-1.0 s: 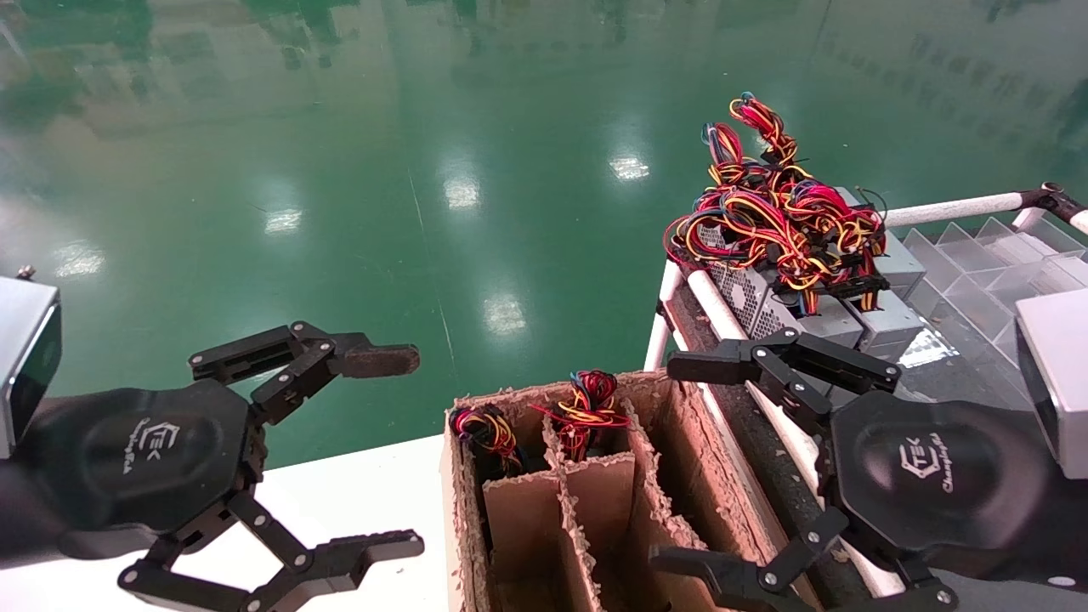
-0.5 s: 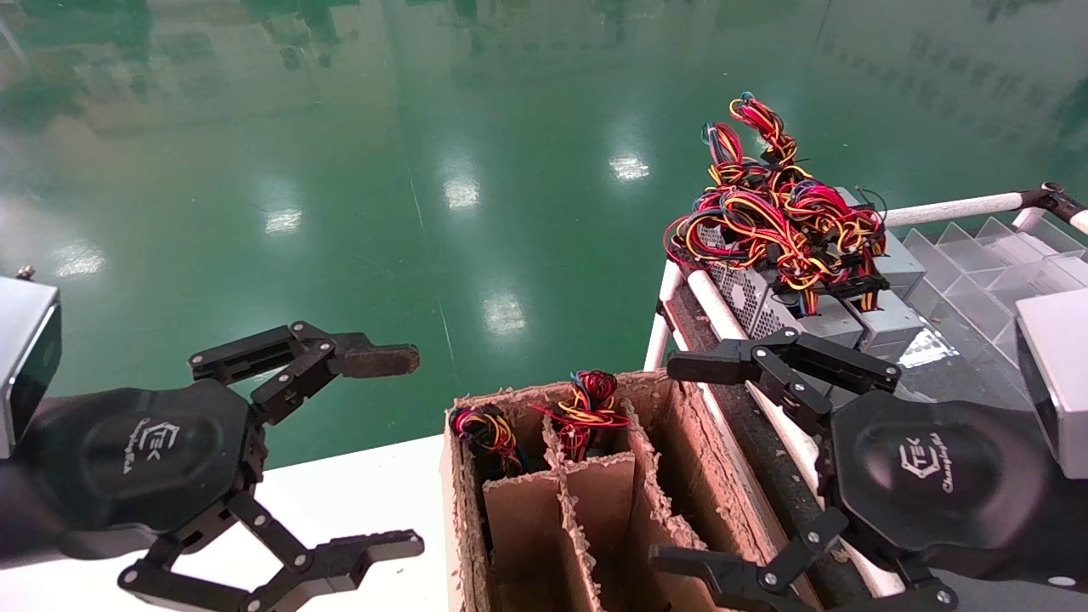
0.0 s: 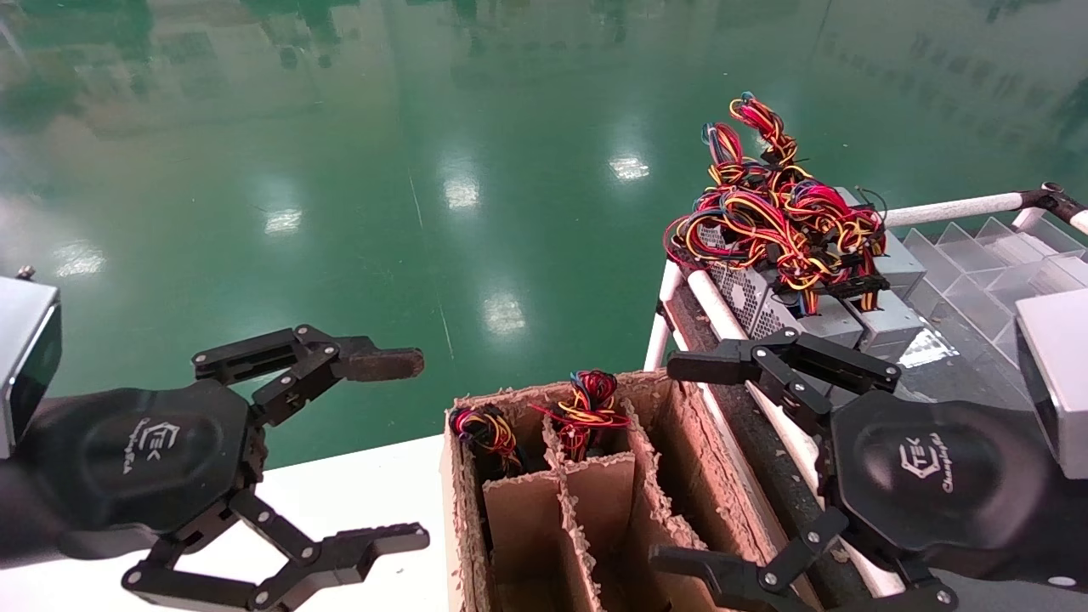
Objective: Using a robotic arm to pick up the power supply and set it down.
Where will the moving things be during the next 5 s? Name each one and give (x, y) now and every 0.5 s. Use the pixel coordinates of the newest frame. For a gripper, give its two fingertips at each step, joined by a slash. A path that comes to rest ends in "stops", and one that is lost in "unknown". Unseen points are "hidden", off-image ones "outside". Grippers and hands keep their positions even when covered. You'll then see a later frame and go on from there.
grey power supply with coloured cables: (590, 466) (590, 466) (590, 466) (590, 466) (590, 466) (590, 466) (590, 466) (591, 465) (598, 447) (660, 329) (784, 178)
robot's left gripper: (415, 544)/(420, 361) (432, 516)/(434, 378) (449, 471)/(448, 411) (452, 447)/(452, 433) (452, 446)/(452, 434) (449, 469)/(449, 413) (433, 513)/(435, 380) (416, 543)/(421, 362) stops
robot's right gripper: (657, 554)/(666, 401) (657, 554)/(666, 401) (657, 539)/(669, 393) (653, 442)/(678, 347) (617, 406)/(650, 347) (589, 420)/(619, 372) (575, 413)/(596, 379) (578, 400)/(586, 388) (586, 361)/(589, 356) (671, 183)/(675, 177) outside

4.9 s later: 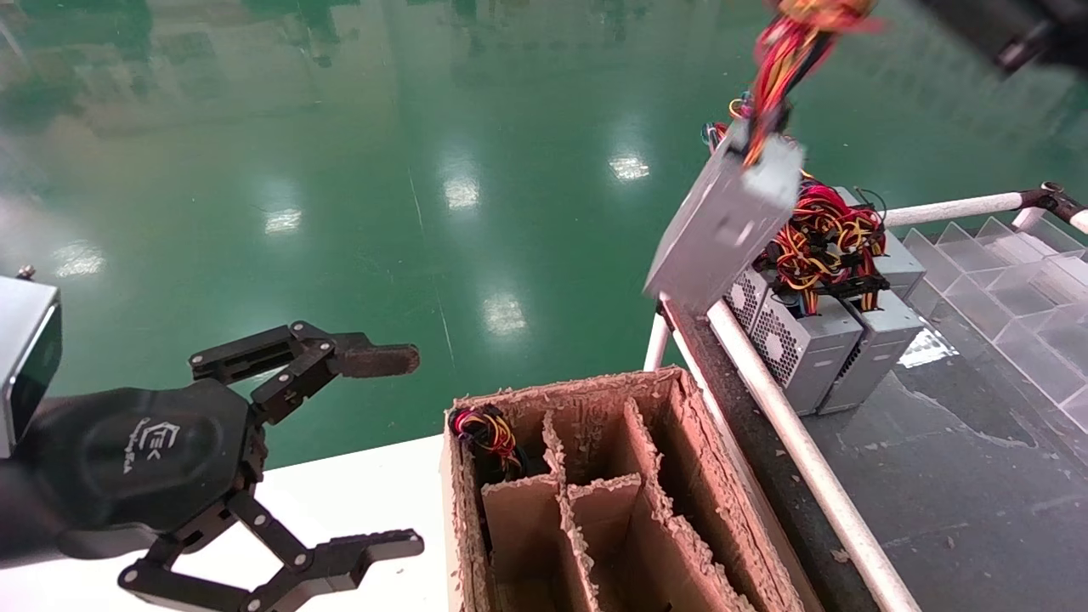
grey power supply with coloured cables: (738, 187) (969, 141) (1040, 282) (985, 314) (946, 330) (926, 319) (918, 319) stops
robot's right gripper: outside outside outside outside (1002, 167)/(1008, 163) (963, 164)/(969, 160) (950, 166)/(957, 162) (947, 159)/(963, 150) (917, 164)/(953, 135) (869, 196)/(915, 144) (805, 253)/(845, 183)

